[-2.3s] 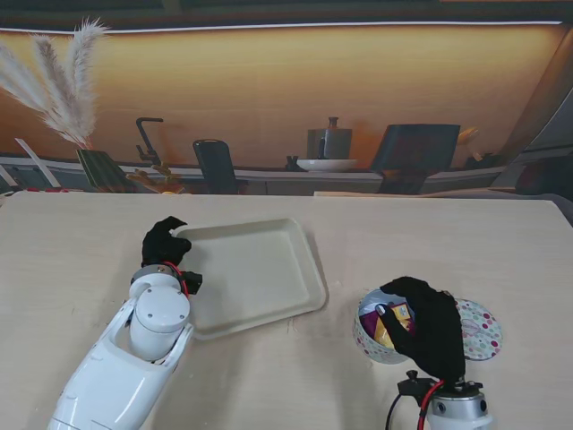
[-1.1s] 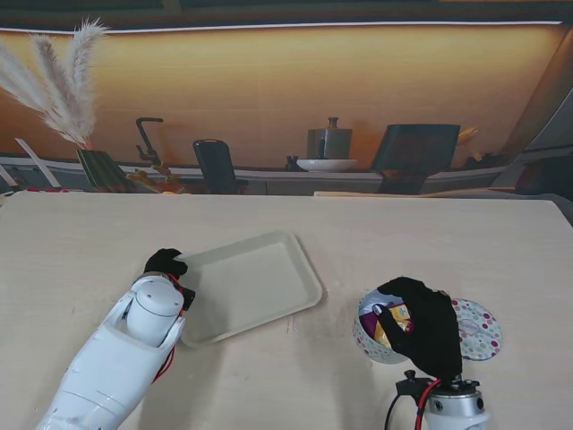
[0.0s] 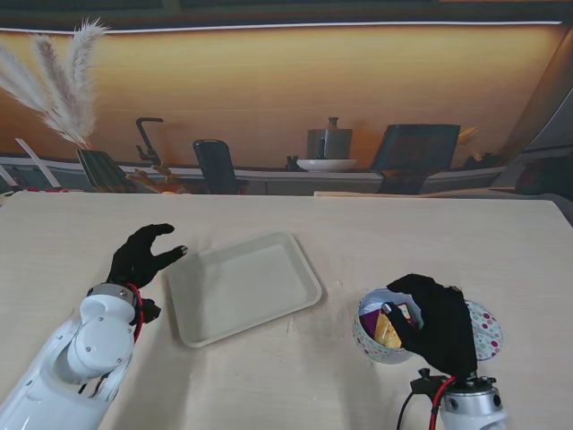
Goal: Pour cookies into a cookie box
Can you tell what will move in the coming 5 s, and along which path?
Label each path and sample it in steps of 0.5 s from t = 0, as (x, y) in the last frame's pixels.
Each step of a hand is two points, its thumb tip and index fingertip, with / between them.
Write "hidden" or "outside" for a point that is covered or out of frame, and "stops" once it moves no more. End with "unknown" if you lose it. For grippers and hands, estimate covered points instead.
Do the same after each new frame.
left black-gloved robot hand: (185, 249)/(173, 228) (203, 296)/(198, 262) (218, 328)/(218, 288) (224, 348)/(226, 305) (222, 351)/(224, 306) (219, 353)/(222, 308) (218, 354)/(220, 310) (214, 353)/(217, 310) (214, 351)/(217, 308) (211, 350)/(215, 307) (208, 352)/(213, 309)
right black-gloved robot hand: (384, 305)/(387, 287) (411, 305)/(416, 281) (429, 311)/(433, 275) (446, 310)/(454, 270) (445, 327)/(452, 285) (441, 331)/(449, 286) (438, 332)/(447, 290) (436, 334)/(443, 292) (435, 332)/(445, 291) (437, 341)/(445, 299) (439, 352)/(443, 305)

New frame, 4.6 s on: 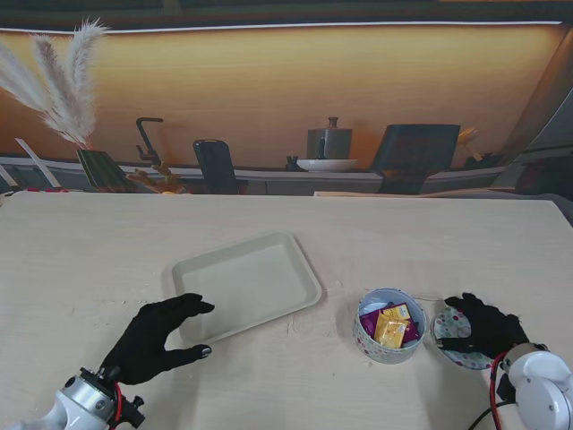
round polka-dot tin lid: (467, 338) (466, 340) (466, 341) (463, 346) (462, 355) (463, 352) (457, 357) (444, 357) (411, 353) (399, 331) (393, 320)
left black-gloved robot hand: (210, 350)/(214, 307) (208, 353)/(212, 310) (208, 353)/(213, 313) (208, 354)/(213, 315) (208, 355)/(213, 318) (207, 350)/(213, 317) (205, 353)/(212, 321) (205, 355)/(213, 322) (202, 355)/(209, 322) stops
right black-gloved robot hand: (438, 343)/(445, 301) (440, 354)/(442, 306) (440, 355)/(441, 307) (439, 361)/(446, 309) (442, 372)/(453, 317) (447, 353)/(460, 313) (448, 354)/(456, 325) (441, 351)/(448, 337) (416, 347)/(423, 334) (396, 311)/(404, 295) (393, 294)/(403, 282)

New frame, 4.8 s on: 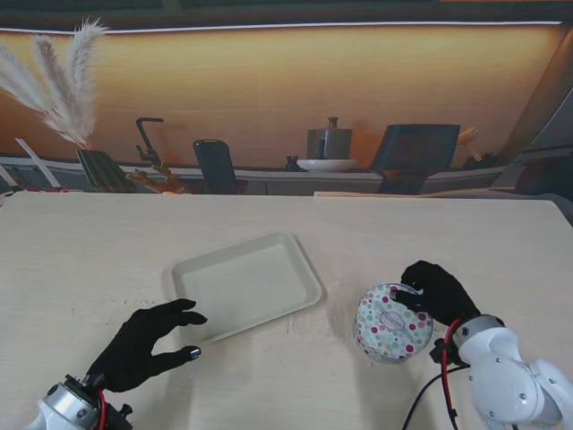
right black-gloved robot hand: (392, 295)/(402, 281) (394, 291)/(405, 283) (397, 293)/(408, 287) (400, 293)/(409, 284) (406, 288)/(408, 275) (392, 289)/(395, 268) (373, 314)/(375, 286) (367, 324)/(369, 292) (370, 324)/(372, 293) (373, 324)/(376, 292) (379, 322)/(384, 290)

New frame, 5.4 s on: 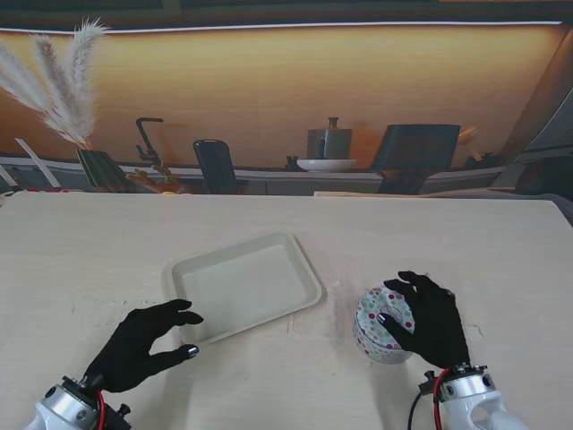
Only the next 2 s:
left black-gloved robot hand: (198, 349)/(202, 319) (206, 351)/(211, 320) (213, 349)/(218, 314) (218, 345)/(222, 304) (220, 341)/(225, 298)
right black-gloved robot hand: (379, 317)/(384, 283) (347, 326)/(352, 290) (320, 335)/(323, 296) (308, 335)/(311, 292) (304, 331)/(308, 288)

